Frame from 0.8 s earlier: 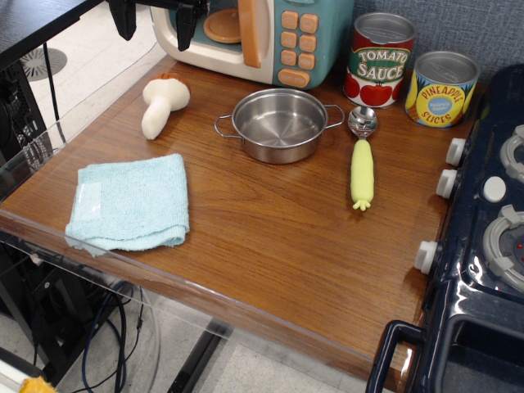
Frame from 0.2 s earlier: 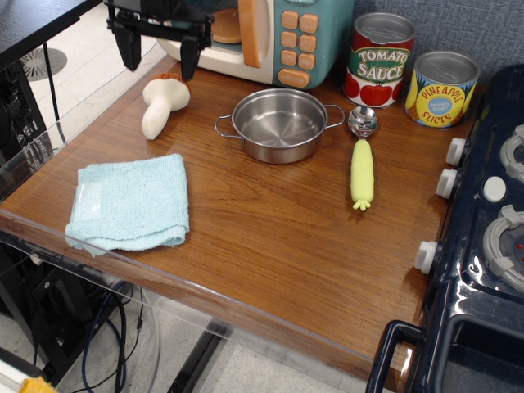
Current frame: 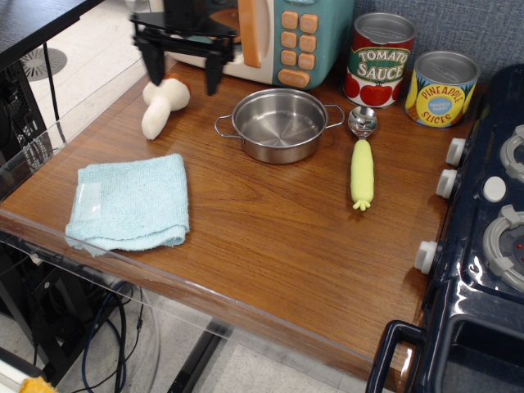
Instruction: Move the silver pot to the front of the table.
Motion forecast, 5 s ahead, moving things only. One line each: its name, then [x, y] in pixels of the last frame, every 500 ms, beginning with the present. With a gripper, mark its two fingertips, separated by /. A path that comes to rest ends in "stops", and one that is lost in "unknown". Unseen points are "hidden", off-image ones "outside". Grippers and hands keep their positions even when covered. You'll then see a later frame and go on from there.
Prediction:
silver pot: [280, 126] [280, 126] [280, 126] [280, 126] [275, 123] [263, 116] [265, 115] [291, 197] [310, 256] [316, 273] [316, 277]
black robot gripper: [157, 85]/[211, 95] [195, 100]/[245, 109] [209, 95]/[258, 109] [222, 107]/[257, 119] [225, 112]/[248, 120] [213, 104]/[229, 110] [211, 102]/[222, 106] [234, 175]/[245, 182] [251, 227]/[264, 237] [253, 240]/[273, 251] [242, 230]/[290, 256]

